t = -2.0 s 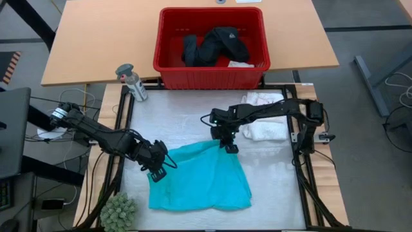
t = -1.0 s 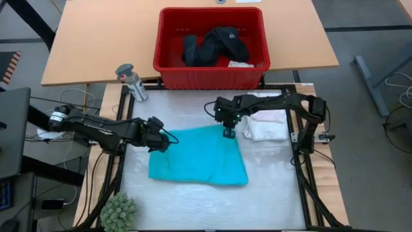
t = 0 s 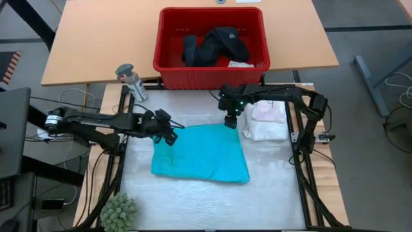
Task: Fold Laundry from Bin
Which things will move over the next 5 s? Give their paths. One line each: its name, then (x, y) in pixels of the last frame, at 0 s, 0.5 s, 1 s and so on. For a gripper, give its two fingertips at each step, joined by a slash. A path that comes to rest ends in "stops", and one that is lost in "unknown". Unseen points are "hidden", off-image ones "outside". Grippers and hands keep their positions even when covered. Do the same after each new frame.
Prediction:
turquoise shorts: (201, 153) (201, 153) (201, 153) (201, 153) (201, 153) (201, 153) (202, 153) (206, 149) (207, 149) (209, 150) (210, 160)
robot's left gripper: (168, 123)/(173, 128) (162, 148)/(168, 151) (161, 164)/(167, 169) (161, 171)/(165, 178) (150, 174)/(154, 180) (150, 172)/(154, 179) (151, 171)/(155, 177) (151, 168)/(156, 174) (153, 168)/(158, 173) stops
robot's right gripper: (225, 124)/(227, 116) (224, 121)/(226, 113) (225, 139)/(224, 130) (203, 161)/(203, 149) (181, 175)/(182, 163) (162, 178)/(163, 166) (164, 174)/(164, 163) (172, 171)/(172, 161) (182, 172)/(183, 166) (181, 173)/(181, 172) (179, 185)/(179, 185)

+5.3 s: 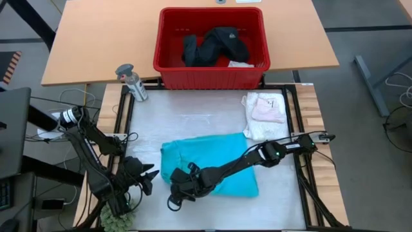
turquoise shorts: (210, 166) (216, 176) (220, 188) (220, 192) (221, 196) (221, 198) (222, 199) (221, 202) (212, 197) (205, 193) (198, 195)
robot's left gripper: (155, 165)/(160, 170) (153, 156)/(156, 163) (152, 146)/(155, 153) (161, 153)/(163, 161) (176, 178)/(176, 187) (194, 195)/(192, 205) (204, 195)/(203, 204) (206, 191)/(205, 200) (193, 162)/(193, 170) (158, 131)/(160, 139) (153, 143)/(153, 150)
robot's right gripper: (175, 184)/(176, 183) (176, 182)/(177, 182) (187, 189)/(188, 188) (197, 198)/(197, 197) (199, 209)/(200, 208) (201, 213)/(202, 212) (199, 209)/(200, 209) (203, 207)/(204, 206) (180, 196)/(181, 195) (168, 191)/(168, 190) (161, 209)/(165, 199)

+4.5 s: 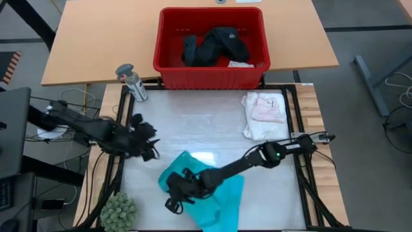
turquoise shorts: (205, 193) (198, 195) (198, 195) (198, 195) (202, 189) (196, 176) (196, 164) (196, 164) (196, 164) (198, 160) (198, 159)
robot's left gripper: (158, 131)/(160, 139) (153, 143)/(153, 150) (169, 185)/(168, 192) (178, 187)/(178, 187) (180, 170)/(180, 170) (167, 154)/(167, 154) (165, 150)/(165, 150) (166, 145)/(166, 145) (169, 144)/(169, 144) (171, 143)/(171, 143) (175, 139)/(175, 139)
robot's right gripper: (168, 191)/(168, 190) (161, 209)/(165, 199) (213, 205)/(217, 200) (219, 198)/(219, 198) (225, 194)/(225, 194) (230, 184)/(230, 184) (228, 163)/(229, 162) (209, 160)/(209, 160) (199, 143)/(199, 143) (198, 138)/(198, 138) (204, 134)/(206, 132)

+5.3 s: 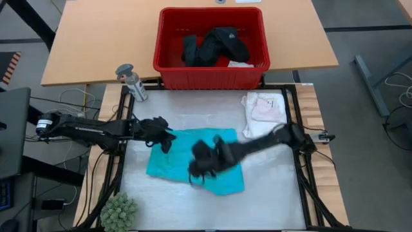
turquoise shorts: (198, 159) (198, 159) (203, 157) (203, 157) (210, 164) (214, 172) (208, 170) (201, 164) (193, 157) (190, 155) (190, 155)
robot's left gripper: (177, 137)/(177, 137) (171, 131)/(171, 131) (167, 137)/(167, 137) (170, 148)/(170, 148) (168, 157)/(168, 157) (174, 181)/(174, 181) (173, 184)/(173, 184) (166, 176)/(166, 176) (160, 160)/(160, 160) (162, 164)/(162, 164) (167, 158)/(167, 158)
robot's right gripper: (198, 154)/(199, 153) (192, 179)/(192, 179) (220, 181)/(220, 181) (219, 175)/(219, 175) (205, 184)/(205, 184) (221, 184)/(221, 184) (227, 179)/(227, 179) (205, 153)/(205, 153) (189, 157)/(189, 157) (190, 198)/(190, 198) (197, 193)/(197, 193)

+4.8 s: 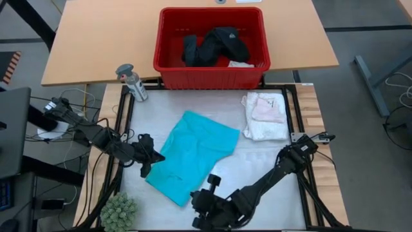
turquoise shorts: (190, 155) (190, 155) (190, 155) (190, 155) (190, 155) (190, 155) (190, 155) (190, 155) (190, 155) (190, 155) (197, 161)
robot's left gripper: (165, 159)/(165, 159) (170, 147)/(170, 147) (172, 152)/(172, 152) (186, 154)/(186, 154) (189, 144)/(189, 144) (180, 139)/(180, 139) (162, 133)/(162, 133) (163, 131)/(163, 131) (168, 143)/(168, 143) stops
robot's right gripper: (191, 193)/(191, 193) (221, 177)/(221, 177) (287, 136)/(287, 136) (285, 142)/(285, 142) (274, 202)/(274, 201) (242, 166)/(242, 166) (225, 154)/(225, 154) (204, 146)/(204, 146) (186, 171)/(186, 171) (175, 181)/(175, 181) (198, 191)/(198, 191)

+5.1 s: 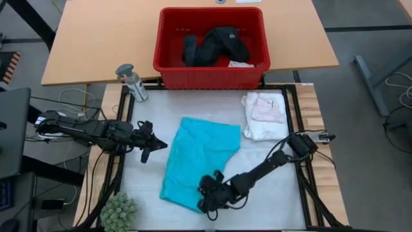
turquoise shorts: (198, 162) (198, 162) (198, 162) (200, 162) (202, 163) (204, 163) (204, 162) (204, 160) (203, 160) (204, 162) (207, 164)
robot's left gripper: (167, 146)/(167, 146) (168, 171)/(165, 176) (178, 168)/(174, 176) (177, 166)/(173, 174) (176, 169)/(173, 176) (179, 172)/(176, 179) (180, 171)/(178, 178) (182, 170)/(180, 178) (181, 173)/(179, 180) (180, 173)/(179, 181) (183, 157)/(183, 160)
robot's right gripper: (197, 189)/(198, 189) (200, 199)/(200, 195) (208, 207)/(206, 193) (207, 207)/(204, 194) (208, 214)/(204, 201) (219, 212)/(212, 201) (220, 208)/(213, 199) (211, 202)/(206, 195) (209, 200)/(209, 199) (213, 193)/(214, 192) (215, 197)/(215, 196)

